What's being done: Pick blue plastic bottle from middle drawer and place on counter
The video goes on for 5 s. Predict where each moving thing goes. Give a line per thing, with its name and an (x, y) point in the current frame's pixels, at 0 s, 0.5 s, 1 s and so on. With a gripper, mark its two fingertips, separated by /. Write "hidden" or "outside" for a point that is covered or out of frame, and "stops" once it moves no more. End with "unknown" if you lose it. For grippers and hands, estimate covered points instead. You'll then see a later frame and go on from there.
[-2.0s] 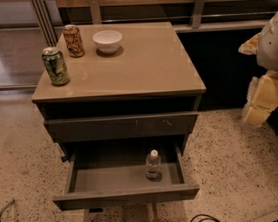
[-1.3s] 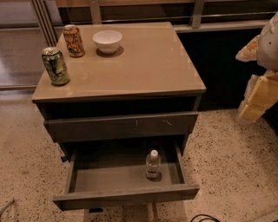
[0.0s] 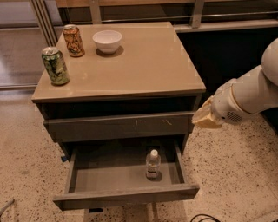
robot gripper with yellow fingers: (193, 118)/(192, 123) (192, 125)/(191, 130) (186, 145)/(185, 149) (178, 157)/(177, 161) (175, 162)/(174, 165) (174, 165)/(173, 168) (171, 168)/(170, 171) (170, 159)/(166, 182) (169, 153)/(162, 186) (165, 151)/(155, 182) (160, 151)/(151, 178)

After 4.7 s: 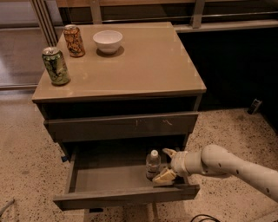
clear plastic bottle with white cap: (153, 165) (153, 165) (152, 166) (152, 166) (152, 167) (152, 163) (153, 146) (154, 131) (159, 117) (169, 89) (174, 69)
robot gripper with yellow fingers: (163, 150)/(153, 180) (159, 152)/(151, 176) (155, 154)/(149, 172) (152, 156)/(147, 170) (152, 157)/(147, 171) (153, 153)/(147, 167) (154, 135)/(148, 150) (154, 119)/(147, 135) (161, 104)/(153, 121) (172, 73)/(162, 93) (178, 52)/(169, 74)

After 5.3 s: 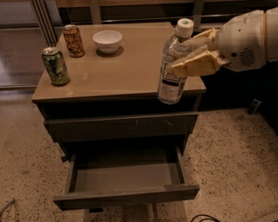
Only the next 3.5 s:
clear plastic bottle with white cap: (176, 63) (168, 51) (157, 42) (151, 45) (146, 51) (145, 57) (144, 59) (144, 60)
robot gripper with yellow fingers: (179, 46)/(170, 69) (170, 36)/(161, 55) (159, 29)/(151, 42) (152, 33)/(144, 45) (147, 38)/(139, 51) (146, 44)/(138, 56) (144, 47)/(137, 59) (144, 47)/(137, 59)

